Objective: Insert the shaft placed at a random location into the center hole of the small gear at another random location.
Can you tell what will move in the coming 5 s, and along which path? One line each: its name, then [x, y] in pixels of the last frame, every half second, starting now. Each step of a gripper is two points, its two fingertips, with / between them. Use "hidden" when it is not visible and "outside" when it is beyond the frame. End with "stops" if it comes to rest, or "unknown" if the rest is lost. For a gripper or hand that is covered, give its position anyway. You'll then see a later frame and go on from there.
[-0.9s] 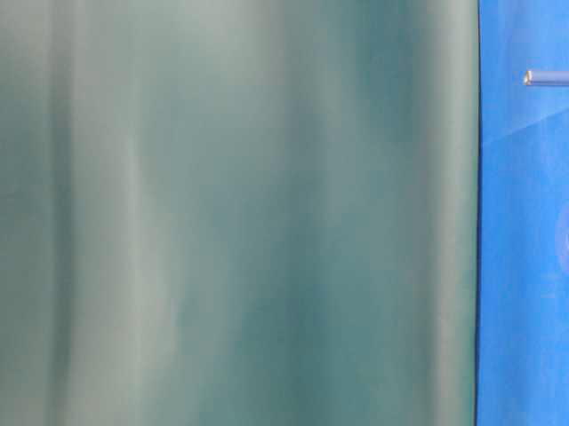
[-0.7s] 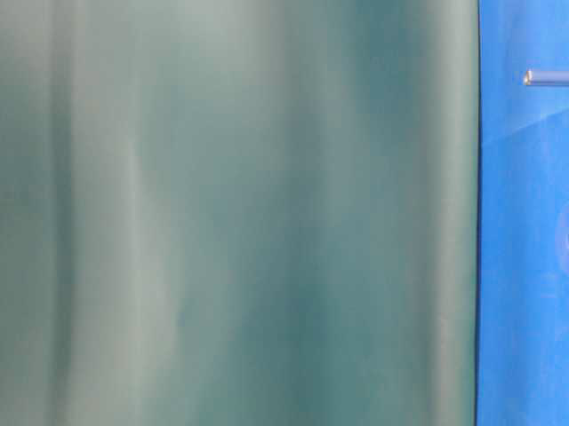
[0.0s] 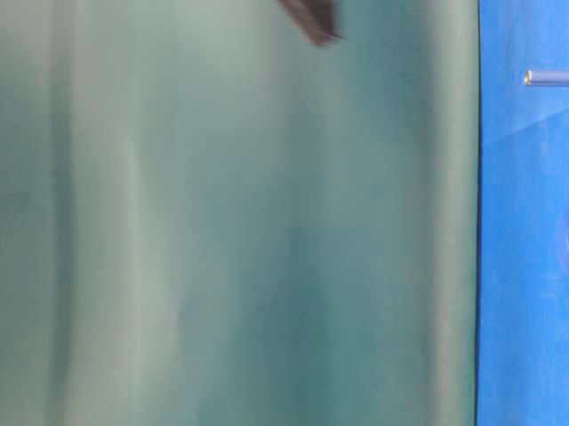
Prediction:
silver metal shaft: [558, 78] [558, 78] [558, 78] [558, 78] [498, 85] [485, 108] [501, 205] [504, 253] [539, 238] hidden hidden
black robot gripper: [335, 38]/[321, 43] [497, 89]/[467, 82] [541, 88]/[511, 82] [534, 87]/[521, 85] [470, 92]/[463, 89] [455, 114]/[449, 112] [468, 213]/[462, 210] [470, 261]/[465, 256] [504, 248]/[498, 244] [529, 250]/[521, 246] [553, 252]/[545, 247]

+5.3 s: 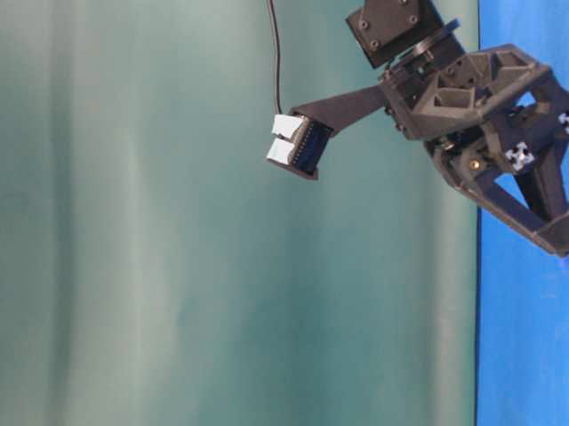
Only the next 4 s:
black robot gripper: [567, 253]/[558, 248] [567, 257]/[544, 241] [499, 252]/[481, 239] [405, 235]/[398, 234] [365, 191]/[361, 196] [351, 128]/[347, 139] [342, 90]/[339, 104] stops

